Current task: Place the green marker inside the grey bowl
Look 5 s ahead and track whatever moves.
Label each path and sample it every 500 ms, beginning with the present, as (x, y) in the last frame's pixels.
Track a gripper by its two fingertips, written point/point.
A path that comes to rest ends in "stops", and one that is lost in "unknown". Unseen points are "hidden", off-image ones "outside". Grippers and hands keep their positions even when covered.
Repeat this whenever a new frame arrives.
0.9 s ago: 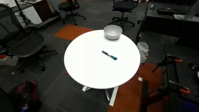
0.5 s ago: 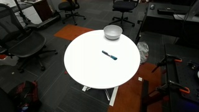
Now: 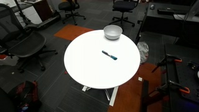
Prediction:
gripper: outside outside/(177, 11) (151, 17)/(147, 28) (138, 27)/(131, 36) (130, 33)/(123, 41) (124, 37)/(116, 45) (118, 44)/(110, 52) (116, 47)/(109, 54) (114, 47)/(107, 53) (113, 47)/(105, 53) (111, 47)/(104, 52)

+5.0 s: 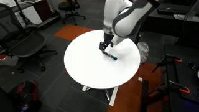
green marker: (109, 55) (109, 55) (109, 55) (109, 55) (112, 44) (115, 34) (117, 24) (116, 23) (115, 24) (113, 31) (112, 33)
gripper: (111, 47)/(104, 52) (112, 50)/(105, 55) (111, 54)/(107, 57) (109, 55)/(108, 56) (108, 44)/(107, 45) (114, 30)/(112, 31) (117, 23)/(115, 24) (116, 21)/(114, 21) (116, 24)/(114, 24) (117, 25)/(112, 25) (118, 22)/(108, 23)

